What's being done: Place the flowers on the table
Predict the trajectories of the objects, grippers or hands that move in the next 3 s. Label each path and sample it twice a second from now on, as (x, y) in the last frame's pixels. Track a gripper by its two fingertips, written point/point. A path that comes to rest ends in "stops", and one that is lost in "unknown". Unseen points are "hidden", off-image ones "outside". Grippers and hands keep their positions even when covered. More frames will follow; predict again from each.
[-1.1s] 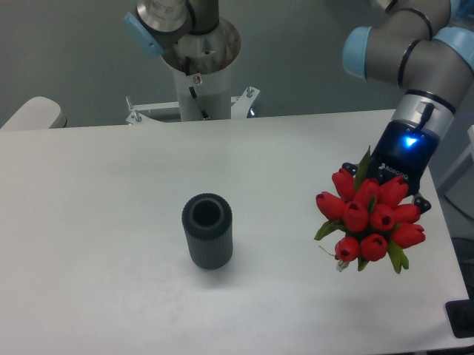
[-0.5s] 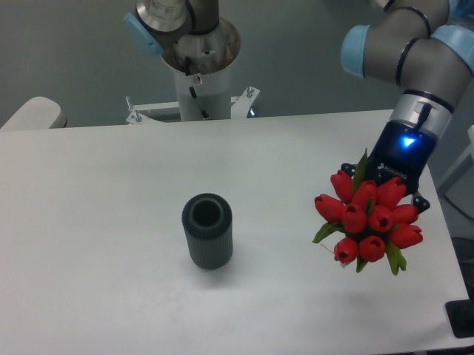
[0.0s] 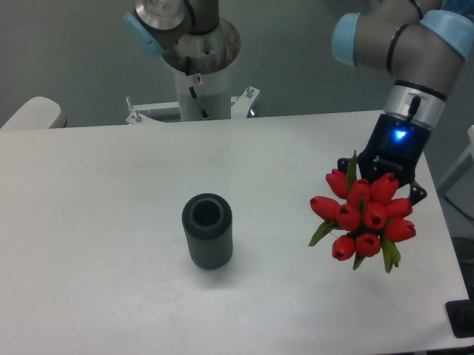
red tulip bouquet: (361, 215) (343, 207) (316, 214) (313, 226) (306, 245) (304, 249) (304, 249)
gripper: (367, 234)/(349, 227) (356, 206)/(339, 201) (333, 204)/(319, 200) (326, 218)/(313, 214) (341, 227)/(306, 216) (371, 238)/(326, 226) (358, 280)/(315, 256)

